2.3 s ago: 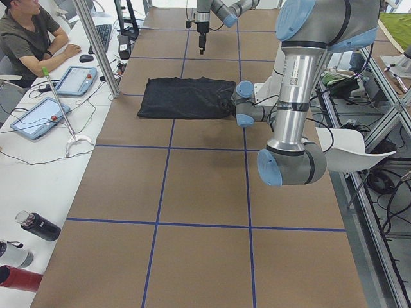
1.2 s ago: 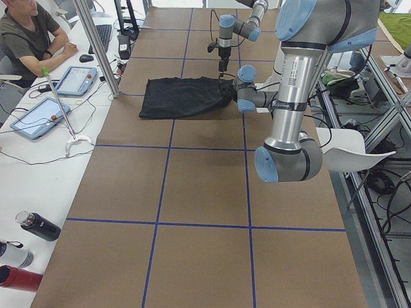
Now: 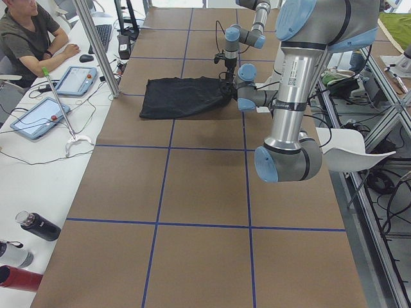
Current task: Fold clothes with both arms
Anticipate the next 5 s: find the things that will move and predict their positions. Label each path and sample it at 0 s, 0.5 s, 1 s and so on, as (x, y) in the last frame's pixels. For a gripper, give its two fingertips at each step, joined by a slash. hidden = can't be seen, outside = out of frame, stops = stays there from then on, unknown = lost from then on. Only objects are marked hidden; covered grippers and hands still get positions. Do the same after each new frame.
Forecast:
black garment: (186, 97) (186, 97) (186, 97) (186, 97) (186, 97) (186, 97) (186, 97) (188, 97) (192, 96) (196, 95) (201, 94)
robot's left gripper: (232, 95)/(232, 94) (232, 94)/(232, 93) (232, 94)/(232, 93) (232, 93)/(232, 92) (233, 93)/(232, 92) (232, 92)/(232, 92) (233, 92)/(232, 91) (232, 91)/(232, 90) (235, 91)/(234, 90) (243, 95)/(243, 95) (252, 93)/(252, 93)
robot's right gripper: (229, 85)/(232, 78) (229, 85)/(232, 79) (229, 85)/(232, 80) (230, 85)/(233, 80) (230, 86)/(233, 80) (230, 86)/(233, 80) (231, 84)/(231, 83) (231, 83)/(231, 83) (239, 78)/(239, 78) (248, 73)/(248, 72) (250, 71)/(250, 71)

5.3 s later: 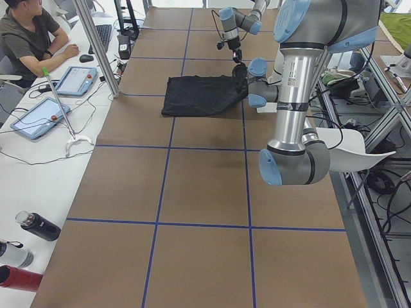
black garment: (204, 94) (198, 93) (191, 92) (187, 92) (186, 92) (186, 92) (186, 92) (186, 94) stops
robot's left gripper: (249, 89)/(249, 88) (219, 84)/(218, 83) (184, 90)/(184, 90) (177, 92)/(177, 92) (175, 93)/(175, 92) (173, 97)/(169, 85) (171, 98)/(167, 83) (173, 102)/(169, 87) stops
robot's right gripper: (240, 67)/(240, 66) (218, 59)/(219, 59) (199, 61)/(199, 61) (188, 64)/(189, 64) (185, 65)/(185, 65) (179, 65)/(184, 62) (176, 64)/(183, 60) (178, 72)/(182, 67) (182, 78)/(182, 71) (187, 83)/(185, 76) (188, 84)/(188, 82)

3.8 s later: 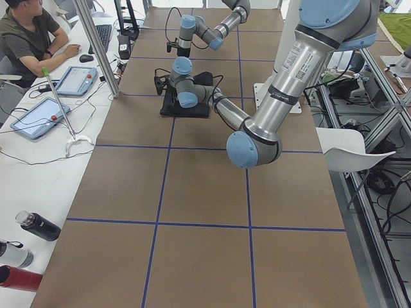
robot's left gripper: (173, 104)/(170, 89) (173, 104)/(170, 89) (173, 104)/(170, 89) (173, 104)/(170, 89) (173, 104)/(170, 89) (173, 103)/(170, 88) (173, 103)/(170, 88) (168, 103)/(167, 88) (155, 113)/(156, 97) (143, 143)/(147, 126) (132, 176)/(143, 159)
robot's right gripper: (181, 76)/(182, 70) (184, 80)/(183, 73) (188, 84)/(187, 78) (188, 84)/(188, 84) (187, 86)/(187, 86) (180, 84)/(180, 84) (173, 81)/(173, 81) (166, 71)/(166, 71) (165, 52)/(166, 48) (176, 24)/(175, 17) (189, 10)/(187, 4)

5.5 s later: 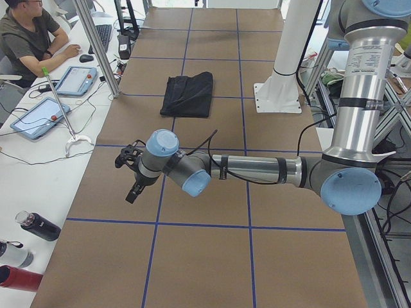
robot's left gripper: (132, 202)/(145, 184) (139, 220)/(151, 200) (155, 234)/(168, 215) (180, 230)/(190, 210) (189, 221)/(197, 200) (187, 220)/(195, 198) (186, 219)/(194, 198) (186, 219)/(193, 198) (185, 215)/(188, 193) stops
robot's right gripper: (199, 5)/outside (207, 8)/(204, 2) (210, 8)/(208, 2) stops

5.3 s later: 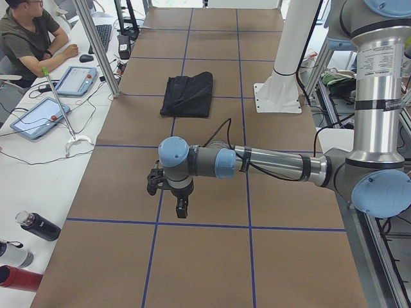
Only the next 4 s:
robot's left gripper: (184, 214)/(188, 192) (184, 214)/(187, 192) (184, 214)/(187, 192) (184, 214)/(187, 192) (186, 219)/(189, 197) stops

